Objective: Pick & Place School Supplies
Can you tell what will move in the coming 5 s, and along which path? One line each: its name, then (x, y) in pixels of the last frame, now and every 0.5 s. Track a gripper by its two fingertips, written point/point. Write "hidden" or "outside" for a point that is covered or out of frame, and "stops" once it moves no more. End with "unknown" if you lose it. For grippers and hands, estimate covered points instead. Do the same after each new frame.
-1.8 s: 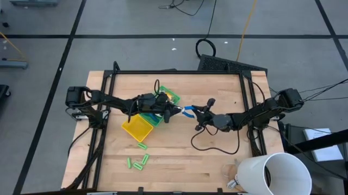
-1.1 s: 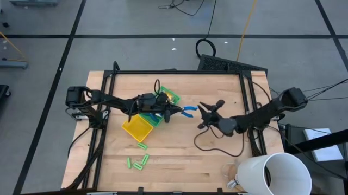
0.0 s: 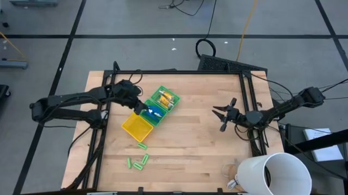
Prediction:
robot's left gripper: (147, 106)/(147, 107) (150, 108)/(151, 109) (150, 109)/(151, 110) (149, 107)/(151, 109) (149, 106)/(152, 109) (149, 99)/(152, 101) (152, 94)/(153, 97) (139, 137)/(135, 140) (136, 172)/(134, 177) (126, 178)/(126, 184) (121, 163)/(125, 165)
robot's right gripper: (212, 109)/(213, 106) (212, 109)/(213, 106) (210, 115)/(210, 112) (209, 116)/(209, 115) stops

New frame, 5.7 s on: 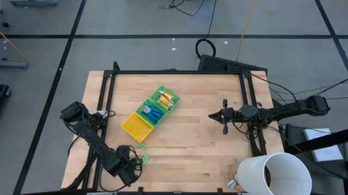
robot's left gripper: (122, 163)/(131, 163) (121, 160)/(129, 159) (126, 162)/(130, 162) (127, 161)/(129, 161) (134, 150)/(135, 151) (135, 131)/(136, 131) (137, 121)/(138, 121) (136, 122)/(137, 123) (137, 125)/(138, 126) stops

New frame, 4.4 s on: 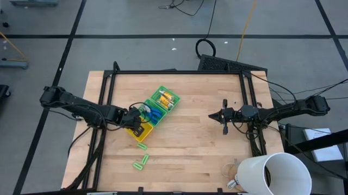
robot's left gripper: (138, 123)/(139, 124) (138, 125)/(139, 126) (137, 126)/(139, 128) (143, 125)/(145, 128) (151, 148)/(152, 151) (146, 153)/(147, 162) (145, 146)/(146, 154) (145, 145)/(145, 151) (145, 146)/(145, 151) (144, 148)/(144, 151) (146, 150)/(146, 152)

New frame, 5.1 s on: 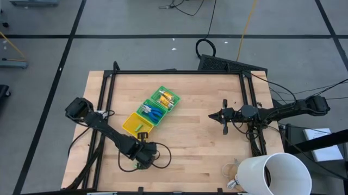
robot's left gripper: (148, 150)/(148, 152) (147, 147)/(147, 150) (145, 149)/(152, 152) (138, 150)/(146, 150) (139, 149)/(147, 149) (141, 149)/(144, 150) (141, 149)/(144, 151) (143, 149)/(145, 151) (146, 145)/(148, 147) (138, 130)/(140, 132) (132, 125)/(134, 127)

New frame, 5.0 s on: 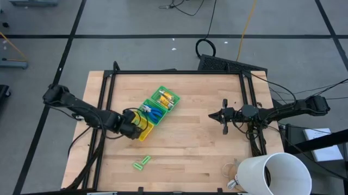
robot's left gripper: (132, 125)/(134, 127) (132, 123)/(134, 124) (131, 123)/(134, 124) (129, 123)/(136, 127) (146, 131)/(150, 138) (160, 158)/(159, 166) (149, 159)/(153, 168) (142, 155)/(147, 162) (144, 158)/(149, 165) (144, 156)/(149, 163) (144, 155)/(148, 162)

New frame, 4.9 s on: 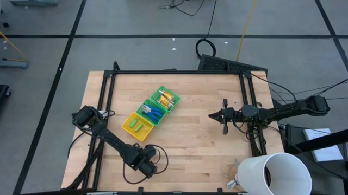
robot's left gripper: (144, 155)/(149, 162) (145, 157)/(147, 160) (146, 158)/(148, 160) (150, 156)/(151, 159) (143, 140)/(145, 143) (139, 131)/(140, 133) (140, 131)/(141, 133) (144, 131)/(145, 133) stops

